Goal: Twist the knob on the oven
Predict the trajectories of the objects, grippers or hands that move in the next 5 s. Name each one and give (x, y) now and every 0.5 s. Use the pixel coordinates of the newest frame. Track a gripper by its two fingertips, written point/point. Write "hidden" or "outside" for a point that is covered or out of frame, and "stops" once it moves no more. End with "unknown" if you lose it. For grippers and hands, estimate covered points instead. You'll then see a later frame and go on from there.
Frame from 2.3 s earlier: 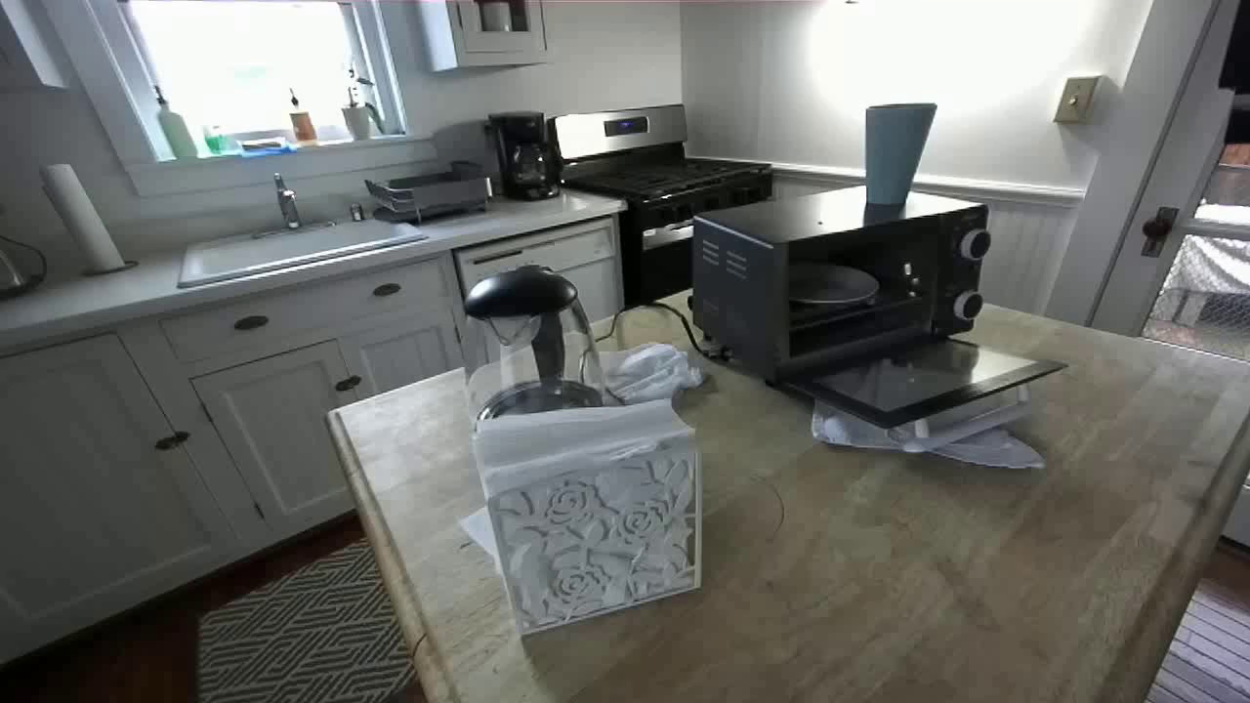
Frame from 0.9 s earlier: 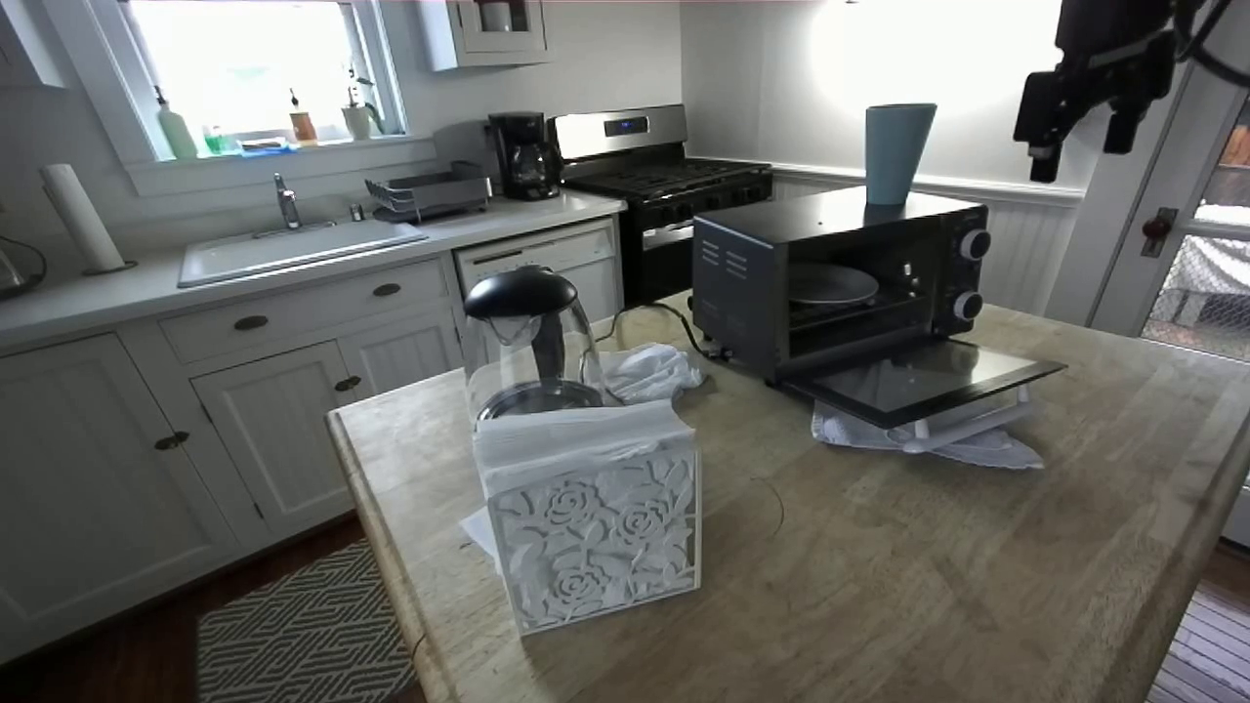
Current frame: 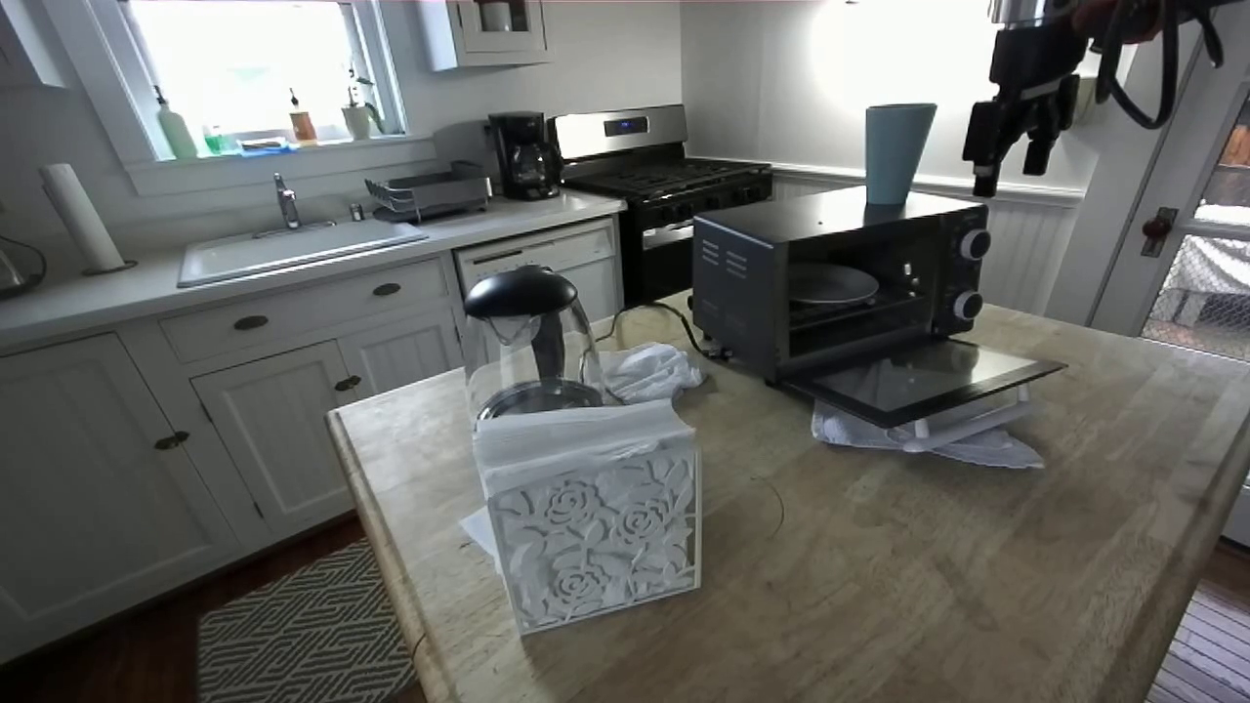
gripper: (1032, 173)/(986, 195) (1024, 191)/(980, 211) (1007, 214)/(966, 226) (981, 226)/(944, 233) (978, 230)/(942, 237) (984, 236)/(947, 242) (994, 244)/(956, 250) (992, 241)/(952, 246) (997, 235)/(955, 239) (996, 236)/(954, 239) (1008, 248)/(966, 252)

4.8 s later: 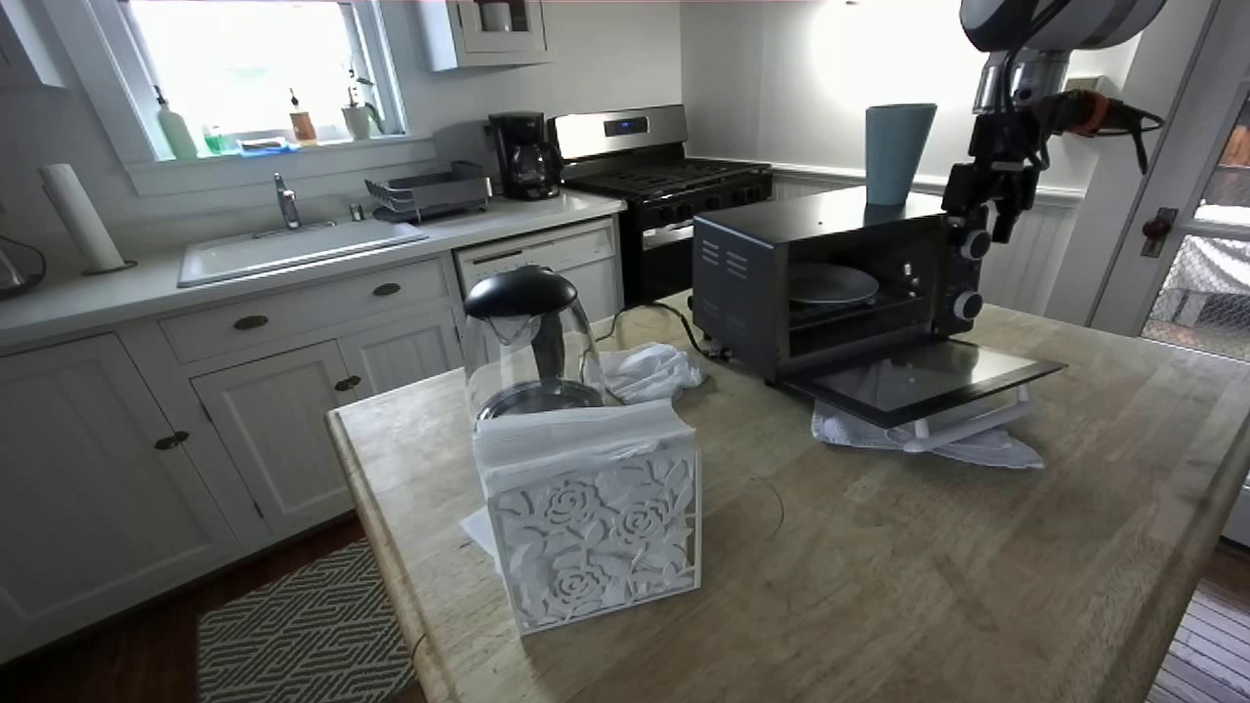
gripper: (1000, 242)/(959, 246) (1012, 242)/(971, 247) (999, 243)/(961, 249) (1001, 244)/(963, 250) (1004, 241)/(966, 247) (1011, 230)/(972, 234) (1035, 225)/(993, 231) (1035, 231)/(993, 236) (1036, 227)/(995, 231) (1049, 222)/(1009, 224) (1033, 242)/(996, 243)

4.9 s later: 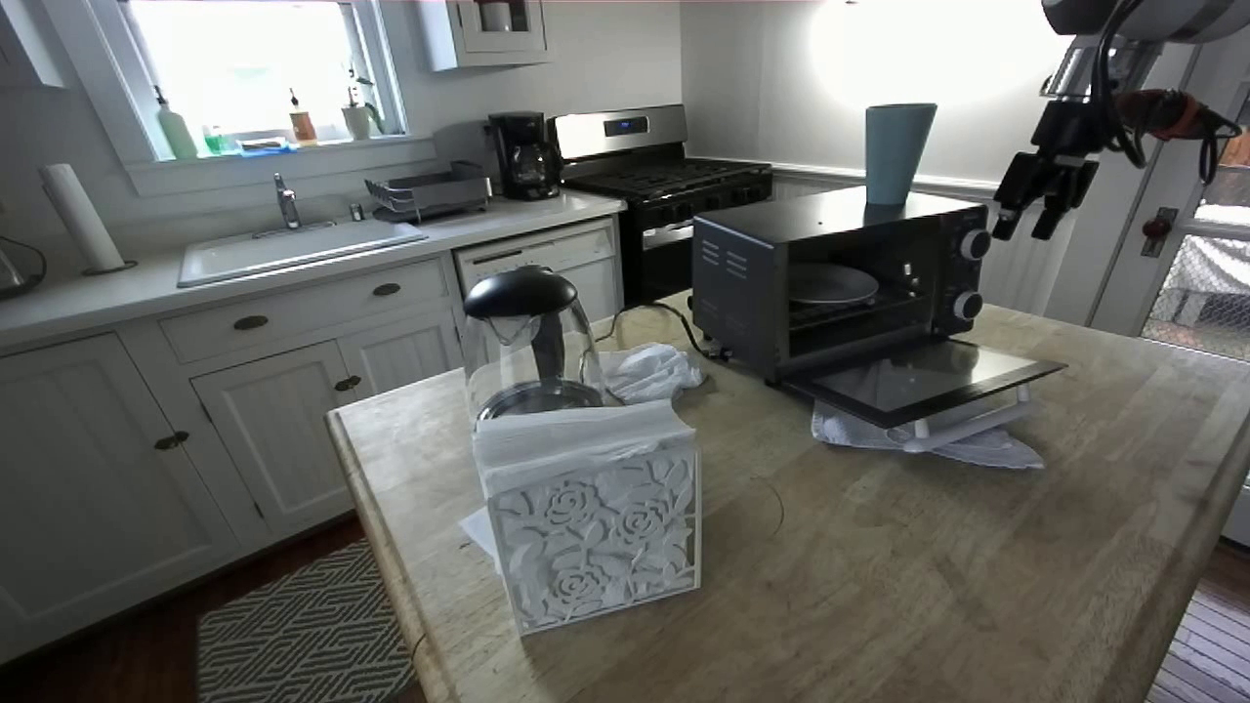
gripper: (1040, 238)/(1003, 239) (1010, 242)/(974, 241) (1001, 237)/(965, 237) (998, 242)/(961, 244) (999, 243)/(960, 245) (1007, 242)/(966, 245) (1008, 241)/(966, 244) (1018, 227)/(976, 229) (1036, 225)/(992, 228) (1032, 235)/(988, 238) (1031, 244)/(987, 246)

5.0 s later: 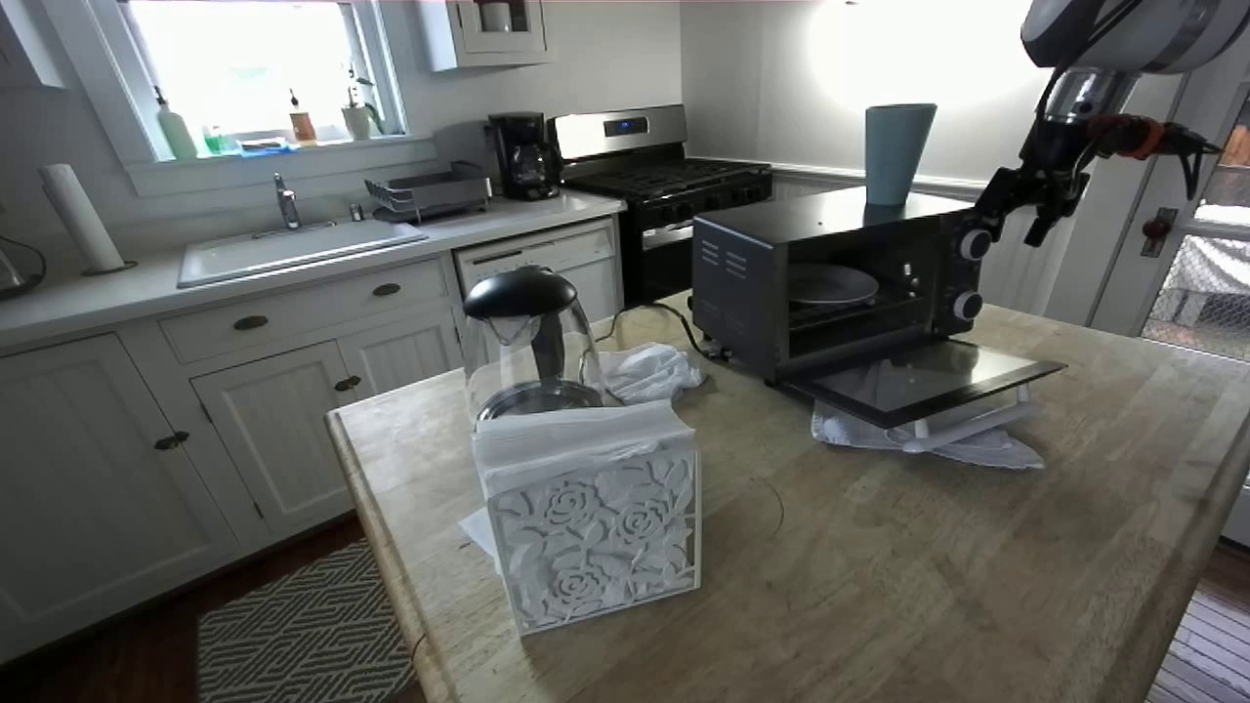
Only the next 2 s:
gripper: (1031, 244)/(987, 246) (1030, 249)/(987, 252) (1043, 232)/(998, 234) (1089, 223)/(1043, 227) (1099, 243)/(1060, 249)

